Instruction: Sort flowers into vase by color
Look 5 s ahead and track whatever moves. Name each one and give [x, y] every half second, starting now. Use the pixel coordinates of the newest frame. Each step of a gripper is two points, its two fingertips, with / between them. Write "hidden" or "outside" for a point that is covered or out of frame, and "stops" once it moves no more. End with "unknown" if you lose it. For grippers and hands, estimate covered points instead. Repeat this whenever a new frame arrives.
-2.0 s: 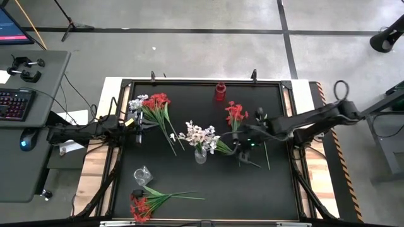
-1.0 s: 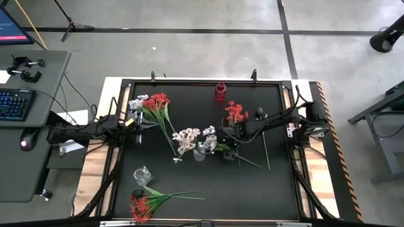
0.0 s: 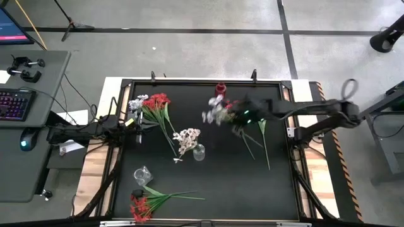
white lily bunch: [226, 119] [223, 114] [219, 109] [215, 110] [213, 111] [213, 111] [212, 111] [205, 116] [200, 119] [197, 122] [198, 122]
cream blossom bunch: [187, 143] [187, 143] [187, 143] [187, 141] [187, 139] [187, 141] [187, 140] [188, 140] [191, 139] [198, 139] [200, 139]
rounded clear glass vase: [199, 152] [199, 152] [199, 152] [198, 153] [198, 153] [198, 153] [198, 153] [199, 153] [201, 152] [206, 149] [207, 148]
right gripper: [235, 129]/[237, 125] [223, 124]/[224, 121] [211, 120]/[212, 117] [206, 120]/[207, 117] [205, 120]/[205, 118] [205, 121]/[206, 119] [205, 121]/[205, 119] [202, 125]/[202, 122] [201, 128]/[201, 123] [202, 132]/[202, 121] [213, 129]/[215, 116]

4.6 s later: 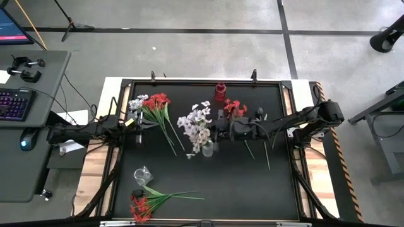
left gripper: [158, 124]/[158, 125] [158, 124]/[158, 125] [158, 124]/[158, 125] [152, 113]/[153, 115] [145, 101]/[147, 104] [150, 111]/[151, 114] [156, 120]/[156, 123] [162, 124]/[162, 128] [170, 121]/[170, 125] [173, 120]/[173, 124] [174, 120]/[174, 124]
right gripper: [202, 132]/[203, 121] [216, 128]/[218, 114] [230, 124]/[234, 108] [234, 116]/[239, 103] [232, 108]/[237, 99] stops

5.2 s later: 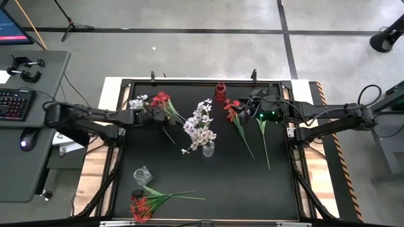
left gripper: [173, 120]/[173, 124] [164, 124]/[162, 128] [167, 121]/[163, 130] [166, 120]/[161, 129] [164, 118]/[159, 128] [163, 116]/[156, 126] [162, 116]/[155, 126] [162, 117]/[155, 127] stops

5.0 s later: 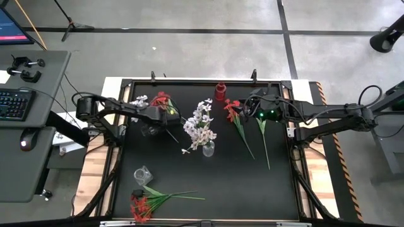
white carnation bunch: [150, 114] [150, 114] [150, 114] [150, 114] [150, 112] [153, 106] [163, 118] [159, 103] [151, 70] [159, 76] [162, 86]
large red flower bunch: [170, 111] [170, 111] [170, 111] [170, 111] [171, 111] [173, 109] [182, 115] stops
left gripper: [162, 120]/[157, 127] [162, 120]/[157, 126] [161, 122]/[158, 125] [160, 122]/[158, 125] [160, 122]/[158, 124] [160, 122]/[158, 123] [160, 127]/[157, 129] [153, 113]/[151, 115] [150, 90]/[148, 92] [161, 100]/[160, 102] [165, 109]/[165, 112]

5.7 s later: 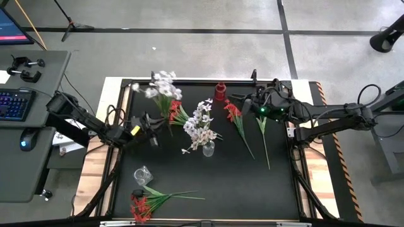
white lily bunch: [200, 120] [200, 120] [200, 120] [200, 120] [200, 120] [200, 120] [201, 121] [208, 123] [210, 122] stops
white carnation bunch: [162, 98] [169, 101] [180, 102] [169, 92] [159, 98] [169, 102] [181, 99] [198, 103] [201, 101] [202, 100] [206, 100]
left gripper: [167, 119]/[169, 122] [175, 122]/[177, 124] [185, 122]/[186, 124] [177, 113]/[178, 116] [168, 118]/[168, 121] [175, 122]/[176, 125] [187, 120]/[187, 122] [201, 121]/[201, 124] [203, 119]/[204, 122] [204, 118]/[205, 121] [206, 118]/[207, 121]
right gripper: [227, 97]/[232, 94] [225, 102]/[229, 98] [225, 102]/[228, 97] [226, 103]/[229, 98] [228, 103]/[231, 97] [229, 100]/[232, 95] [230, 97]/[234, 93] [230, 97]/[234, 93] [231, 112]/[236, 105] [230, 146]/[232, 134] [217, 154]/[220, 140]

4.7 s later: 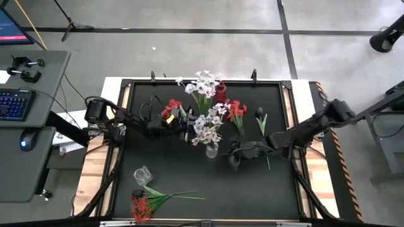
white lily bunch: [211, 121] [214, 122] [216, 122] [217, 122] [216, 124] [216, 127] [215, 129] stops
cream blossom bunch: [207, 139] [208, 138] [211, 136] [211, 136] [209, 137] [205, 139] [201, 141] stops
rounded clear glass vase: [212, 149] [213, 148] [214, 146] [214, 146] [212, 147] [210, 147] [207, 148] [208, 149] [207, 156] stops
white carnation bunch: [203, 99] [208, 100] [211, 101] [211, 100] [215, 101] [220, 103] [224, 105] [218, 106] [219, 108] [198, 83] [189, 71]
left gripper: [205, 118]/[205, 120] [208, 119]/[208, 121] [210, 119]/[211, 121] [210, 118]/[211, 121] [212, 119]/[212, 121] [214, 120]/[214, 122] [217, 120]/[217, 123] [210, 120]/[210, 123] [210, 124]/[210, 127] [196, 102]/[196, 104] [191, 95]/[191, 98]
right gripper: [221, 156]/[223, 143] [214, 152]/[218, 139] [211, 149]/[215, 137] [212, 147]/[215, 139] [210, 146]/[213, 139] [208, 145]/[211, 139] [206, 144]/[208, 138] [207, 147]/[210, 136] [207, 146]/[209, 133] [222, 125]/[224, 113] [215, 103]/[220, 96]

